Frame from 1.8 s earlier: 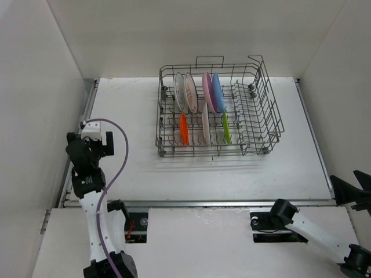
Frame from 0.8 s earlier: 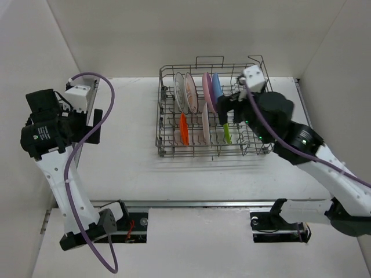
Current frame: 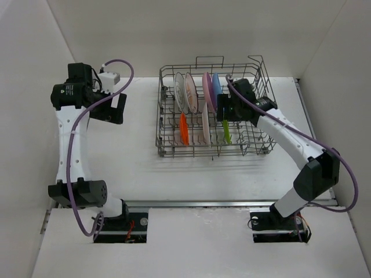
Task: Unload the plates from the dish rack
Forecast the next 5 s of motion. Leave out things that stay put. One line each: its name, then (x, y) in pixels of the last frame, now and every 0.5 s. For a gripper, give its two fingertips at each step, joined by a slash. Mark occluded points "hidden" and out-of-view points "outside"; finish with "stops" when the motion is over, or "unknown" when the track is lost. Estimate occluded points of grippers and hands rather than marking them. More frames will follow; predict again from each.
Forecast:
green plate: (226, 127) (226, 125) (226, 107) (211, 109) (190, 126) (183, 130) (181, 128) (176, 121) (150, 106) (129, 113) (131, 128)
robot's left gripper: (100, 115)/(123, 121) (115, 118)/(136, 125) (120, 115)/(141, 121) (138, 101)/(156, 104) (153, 107)/(168, 108) (163, 116)/(170, 118) (169, 124)/(172, 125) (169, 123)/(171, 124) (143, 102)/(144, 101) (116, 118)/(117, 117) (118, 131)/(121, 128)
robot's right gripper: (218, 117)/(232, 117) (223, 124)/(223, 124) (236, 92)/(237, 92) (206, 115)/(207, 115) (180, 134)/(181, 133) (174, 138)/(175, 137) (171, 135)/(172, 134) (166, 137)/(172, 132) (161, 126)/(179, 117) (180, 91)/(199, 88) (192, 119)/(208, 118)

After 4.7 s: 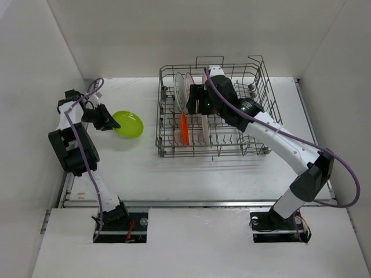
green plate: (127, 125) (133, 130) stops
white plate with teal rim: (206, 124) (211, 124) (210, 124) (207, 121) (201, 116) (169, 134) hidden (190, 183) stops
robot's left gripper: (119, 127)/(120, 126) (118, 132)/(122, 128) (113, 128)/(120, 123) (109, 125)/(117, 120) (110, 122)/(119, 119) (108, 121)/(118, 117) (108, 121)/(118, 118) (107, 121)/(118, 118) (106, 120)/(119, 117) (125, 105)/(139, 107) (175, 107)/(188, 115)
robot's right gripper: (187, 105)/(204, 104) (195, 125)/(210, 125) (201, 112)/(216, 111) (203, 126)/(206, 126) (205, 104)/(207, 103) (177, 168)/(178, 167) (192, 188)/(193, 187) (184, 190)/(187, 186) (173, 199)/(183, 186) (170, 174)/(186, 163) (232, 118)/(251, 121)

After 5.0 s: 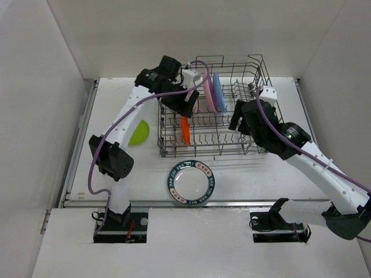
orange plate: (185, 129) (185, 129) (183, 121) (188, 115) (202, 128) (202, 128) (200, 127) (199, 126) (196, 122) (179, 116) (155, 106)
robot's left gripper: (177, 108)/(190, 116) (181, 124)/(186, 128) (180, 120)/(183, 121) (175, 96)/(177, 97) (157, 99)/(158, 100) (167, 114)/(173, 115) (167, 120)/(174, 121) (170, 120)/(178, 122) (179, 119)/(187, 120) (183, 119)/(184, 119) (132, 101)/(133, 100)
robot's right gripper: (232, 118)/(252, 122) (230, 126)/(249, 128) (231, 126)/(249, 129) (227, 127)/(246, 128) (217, 116)/(235, 116) (216, 128)/(229, 131) (215, 125)/(215, 125) (216, 121)/(216, 121) (210, 117)/(210, 117) (204, 119)/(205, 119) (206, 99)/(219, 100)

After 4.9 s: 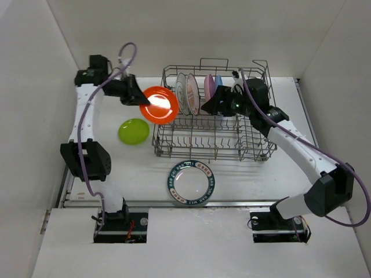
orange plate: (159, 105) (136, 114) (134, 129) (132, 131) stops
blue plate: (220, 96) (220, 96) (221, 96) (268, 53) (315, 66) (317, 93) (296, 123) (294, 123) (293, 119) (297, 120) (292, 120)
robot's left gripper: (149, 104)/(150, 103) (126, 115)/(127, 114) (124, 131)/(128, 127) (121, 135)/(131, 129) (125, 112)/(142, 110) (129, 117)/(145, 115) (150, 108)/(167, 109) (158, 115)/(168, 116) (163, 113)/(164, 113) (162, 113)/(164, 112) (162, 110)/(163, 110)
robot's right gripper: (202, 107)/(213, 107) (213, 96)/(228, 98) (217, 99)/(218, 99) (240, 65)/(242, 65) (296, 67)/(299, 68) (297, 93)/(299, 94) (284, 118)/(285, 118) (273, 120)/(282, 124) (278, 100)/(291, 105) (269, 81)/(283, 85) (267, 94)/(268, 94)

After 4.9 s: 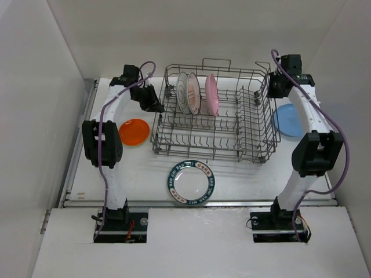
pink plate: (212, 95) (208, 88) (207, 87) (207, 87) (214, 65) hidden (310, 105) (301, 114) (297, 119) stops
white plate with orange sunburst: (194, 94) (190, 88) stops
white plate with grey pattern: (183, 93) (180, 88) stops
grey wire dish rack: (216, 112) (213, 105) stops
robot's left gripper: (162, 111)/(163, 110) (160, 106)/(161, 105) (159, 106)/(160, 106) (154, 110)/(161, 108) (153, 110)/(161, 108) (152, 106)/(161, 103) (150, 93)/(161, 91) (158, 87)/(169, 86) (169, 88)/(180, 88) (178, 86)/(191, 90) (187, 87)/(190, 88)
robot's right gripper: (268, 96)/(268, 96) (259, 84)/(263, 84) (243, 61)/(264, 63) (199, 87)/(211, 84) (203, 80)/(206, 79) (255, 40)/(259, 40) (298, 95)/(301, 96) (284, 114)/(296, 117) (287, 104)/(303, 110) (288, 96)/(305, 103) (287, 85)/(304, 94)

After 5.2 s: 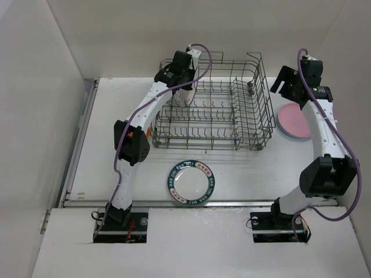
white plate with orange sunburst: (190, 86) (190, 85) (190, 85) (188, 84) (185, 81) (190, 83) (199, 96) (198, 99) (199, 106) (198, 130) (191, 165)
robot's left gripper: (188, 84)/(191, 85) (187, 82)/(190, 83) (186, 82)/(189, 83) (183, 77)/(186, 78) (179, 72)/(181, 73) (182, 70)/(184, 71) (187, 80)/(189, 80) (183, 82)/(184, 82) (187, 92)/(188, 92) (188, 109)/(189, 109) (189, 147)/(189, 148)
robot's right gripper: (273, 88)/(289, 95) (265, 93)/(280, 100) (266, 92)/(281, 98) (269, 89)/(286, 96) (268, 90)/(285, 96) (267, 96)/(284, 102) (267, 97)/(284, 102) (267, 97)/(283, 103) (267, 98)/(284, 104) (268, 97)/(286, 103) (273, 101)/(292, 106)

